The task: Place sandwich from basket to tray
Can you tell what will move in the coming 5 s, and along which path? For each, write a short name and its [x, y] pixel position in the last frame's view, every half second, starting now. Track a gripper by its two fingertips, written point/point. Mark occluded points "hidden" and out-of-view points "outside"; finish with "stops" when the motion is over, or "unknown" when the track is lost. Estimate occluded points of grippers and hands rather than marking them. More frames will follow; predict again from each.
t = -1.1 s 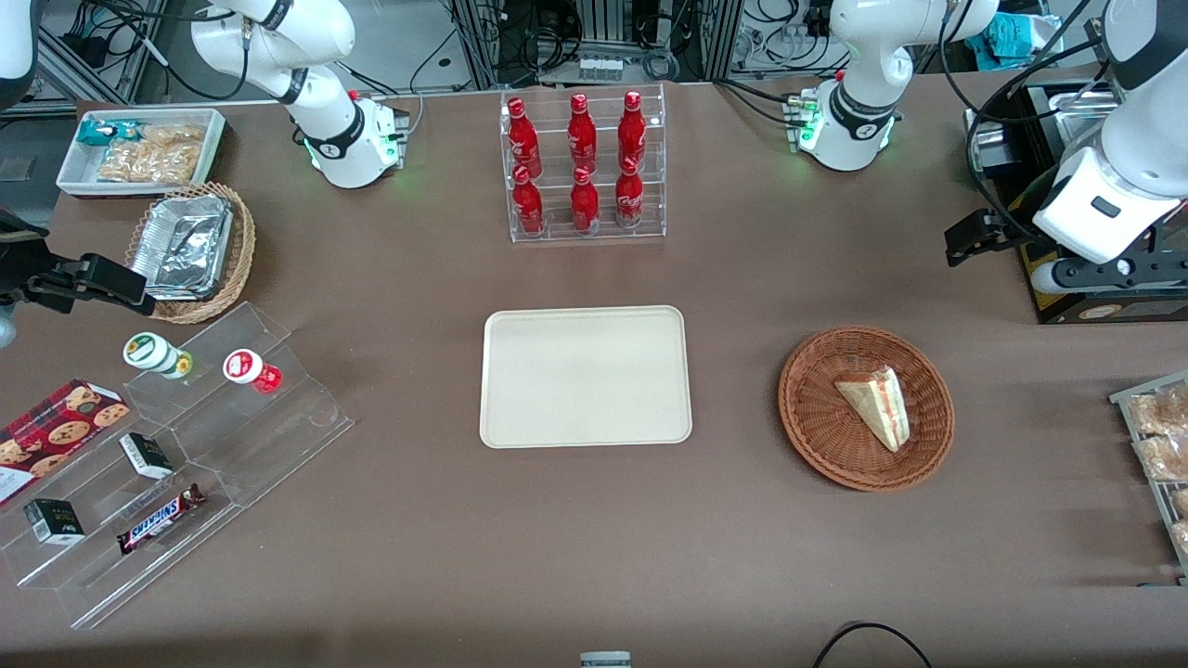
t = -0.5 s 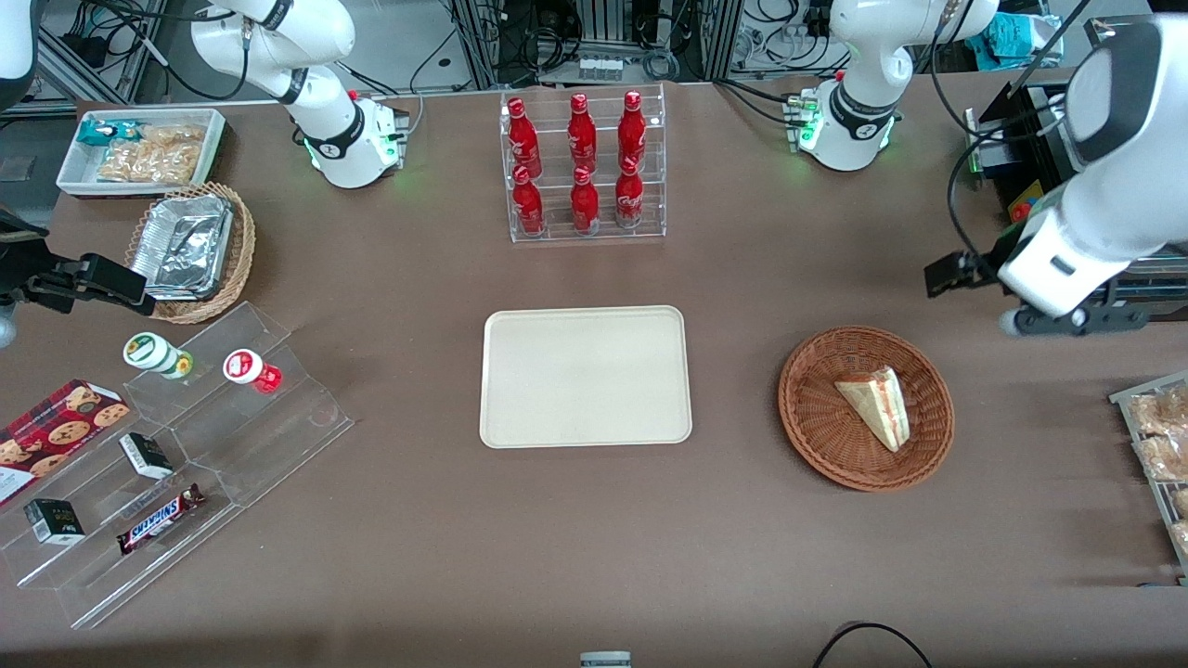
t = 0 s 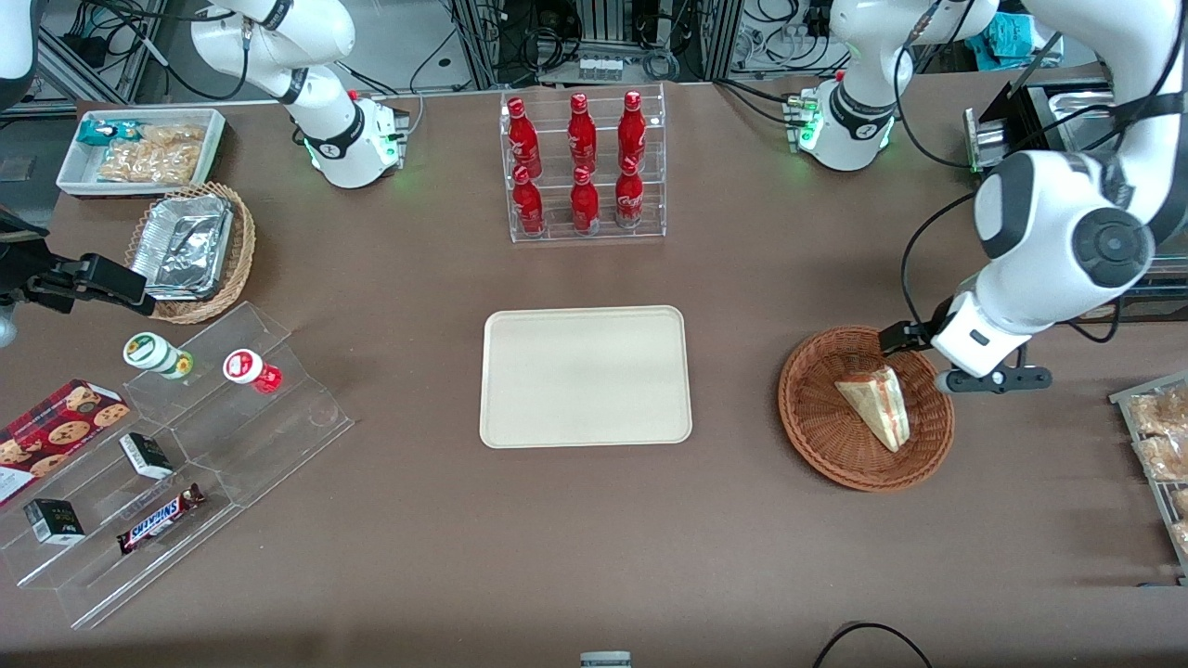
triangular sandwich: [878, 405] [878, 405] [878, 405] [878, 405] [874, 404] [814, 399] [741, 395] [644, 390] [588, 377] stops
gripper: [889, 351]/[947, 348] [884, 369]/[935, 357] [879, 398]/[914, 366] [864, 405]/[895, 372] [868, 394]/[880, 382] [843, 365]/[850, 361] [742, 367]/[750, 366] [638, 365]/[645, 364] [587, 355]/[594, 354] [583, 354]/[590, 353] [564, 353]/[597, 349]

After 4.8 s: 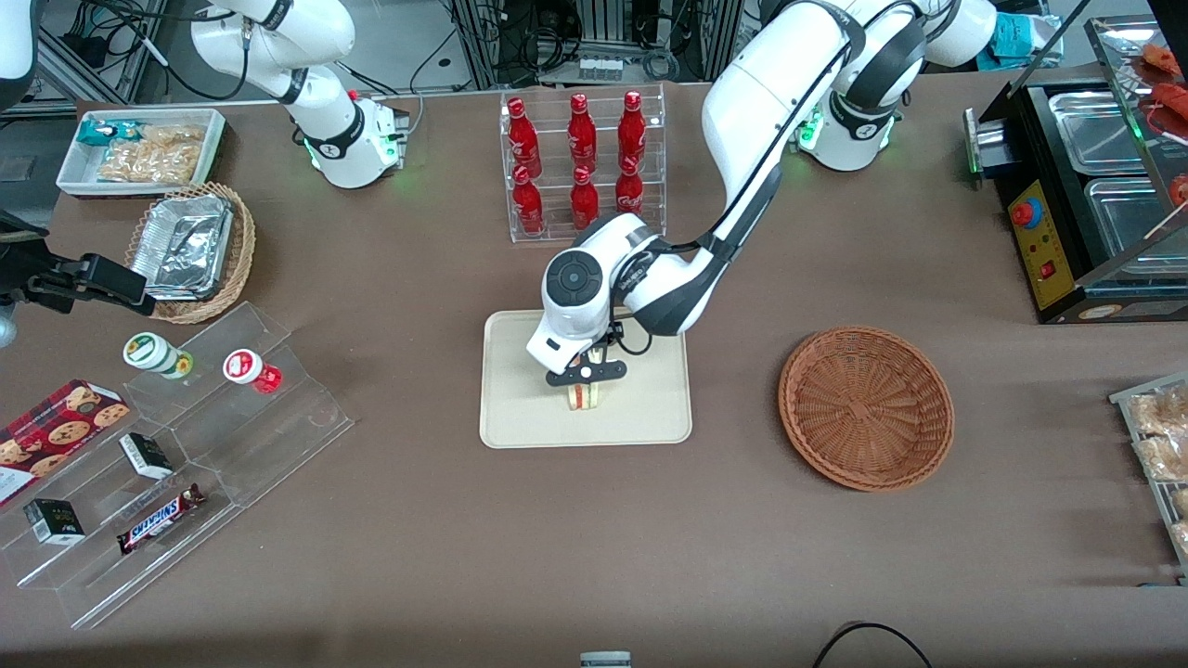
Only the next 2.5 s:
gripper: [572, 351]/[594, 348] [577, 352]/[630, 342] [655, 357]/[710, 339] [762, 340]/[822, 325] [838, 295]/[901, 287] [933, 259]/[1001, 260]

